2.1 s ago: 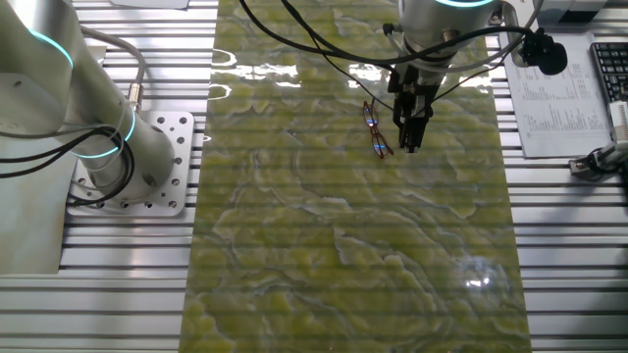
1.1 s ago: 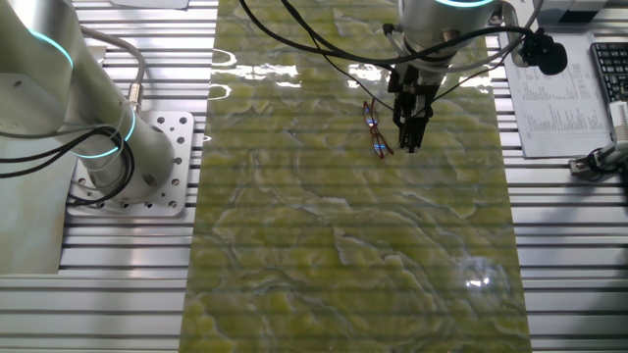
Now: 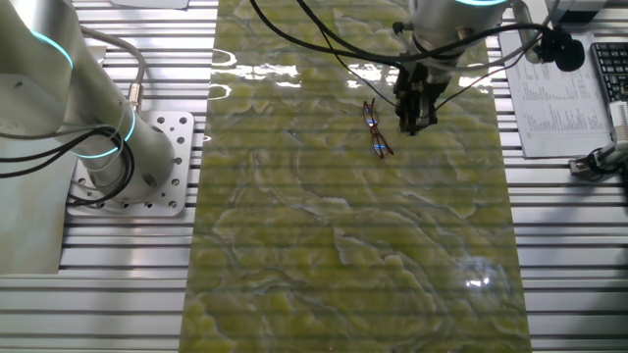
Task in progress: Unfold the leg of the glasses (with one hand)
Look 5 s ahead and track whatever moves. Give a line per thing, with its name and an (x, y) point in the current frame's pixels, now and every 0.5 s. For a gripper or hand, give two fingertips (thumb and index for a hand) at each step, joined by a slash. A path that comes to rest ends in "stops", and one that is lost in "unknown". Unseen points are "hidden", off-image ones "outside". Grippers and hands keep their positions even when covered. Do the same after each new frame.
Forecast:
human hand: outside outside outside (299, 45)/(291, 53) (347, 86)/(340, 95) (365, 100)/(359, 106) (369, 102)/(363, 108) (367, 102)/(361, 113) (367, 101)/(362, 113) stops
gripper: (398, 110)/(402, 131) (403, 117)/(403, 117) (403, 115)/(403, 115) (403, 110)/(403, 110) (404, 110)/(404, 110) (404, 110)/(404, 110) (397, 119)/(397, 119) (391, 130)/(391, 130) (389, 133)/(389, 133) (381, 126)/(382, 126) (373, 125)/(381, 129)

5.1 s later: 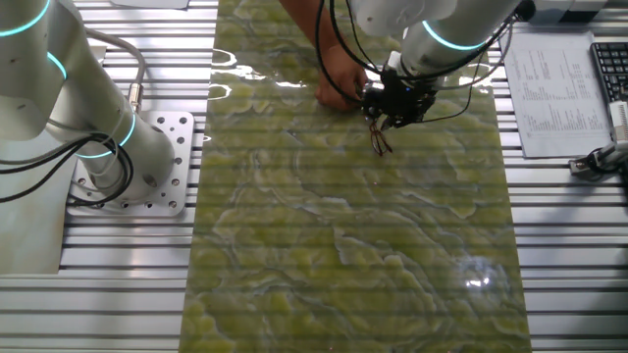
human hand: (370, 100)/(364, 108) (371, 99)/(364, 108) (371, 98)/(364, 107) (372, 97)/(364, 106) (371, 96)/(364, 105) (370, 94)/(363, 103) (370, 93)/(363, 102) (369, 92)/(363, 101) (369, 91)/(363, 100) (369, 90)/(360, 99) (352, 69)/(339, 79)

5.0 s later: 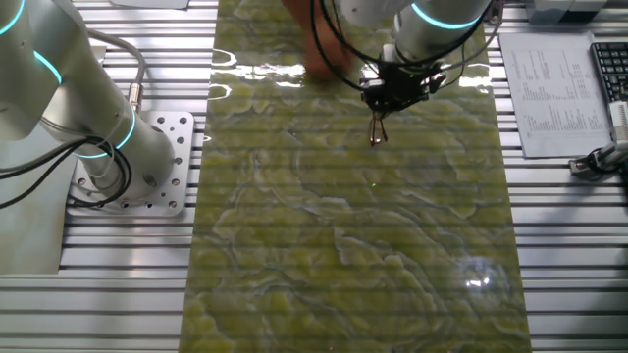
red-framed glasses: (376, 118) (379, 117) (381, 116) (383, 114) (385, 112) stops
human hand: (352, 69)/(339, 79) (280, 27)/(270, 35) (262, 19)/(252, 25) stops
gripper: (380, 117)/(380, 117) (383, 115)/(383, 115) (387, 112)/(387, 112) (388, 109)/(389, 109) (391, 107)/(391, 107) (395, 103)/(395, 103) (396, 101)/(397, 101) stops

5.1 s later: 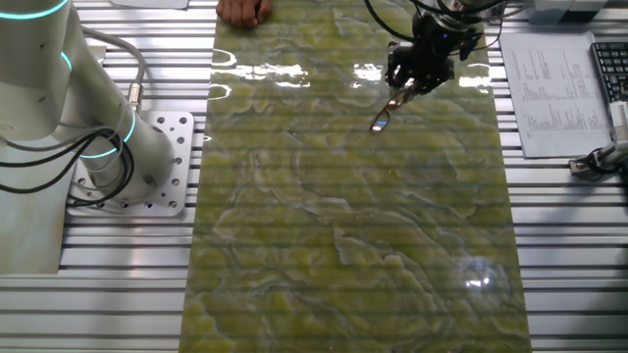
gripper: (393, 99)/(402, 101) (396, 100)/(406, 103) (397, 114)/(407, 117) (387, 123)/(388, 123) (377, 119)/(377, 119) (379, 117)/(379, 117) (385, 114)/(385, 114) (397, 108)/(397, 108) (407, 101)/(407, 101) (411, 95)/(411, 95) (416, 87)/(416, 87)

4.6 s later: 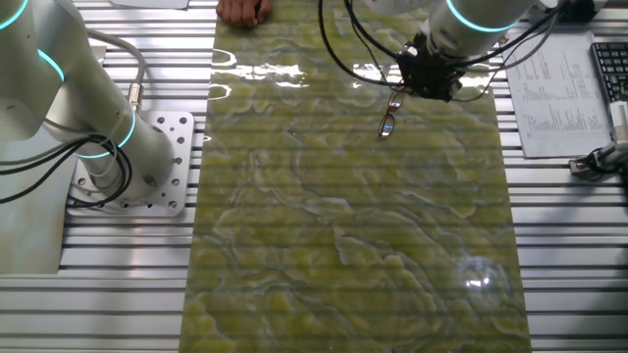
human hand: (262, 20)/(252, 25) (262, 20)/(252, 25) (262, 20)/(252, 25) (262, 20)/(252, 25) (262, 20)/(252, 25) (262, 20)/(252, 25) (262, 20)/(252, 25) (262, 20)/(252, 25) (262, 20)/(252, 25) (262, 20)/(253, 26) (387, 62)/(379, 72)
gripper: (411, 95)/(411, 95) (416, 87)/(416, 87) (420, 82)/(420, 82) (419, 83)/(419, 83) (418, 86)/(418, 86) (408, 95)/(408, 95) (393, 105)/(393, 105) (385, 109)/(390, 112) (387, 106)/(395, 111) (390, 106)/(398, 111) (393, 104)/(401, 109)

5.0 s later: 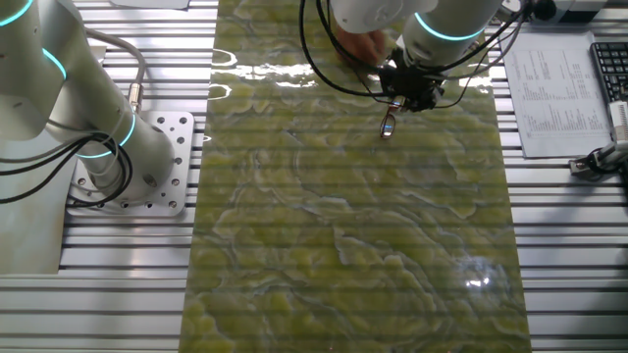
human hand: (387, 62)/(379, 72) (402, 71)/(395, 81) (402, 73)/(395, 81) (402, 73)/(395, 81) (402, 73)/(395, 81) (402, 71)/(395, 80) (401, 68)/(394, 77) stops
gripper: (393, 104)/(401, 110) (393, 104)/(401, 110) (393, 105)/(401, 110) (395, 104)/(402, 110) (394, 106)/(402, 111) (397, 103)/(404, 109) (404, 104)/(404, 104) (401, 100)/(401, 100) (395, 95)/(395, 95) (394, 97)/(394, 98) (387, 91)/(395, 96)

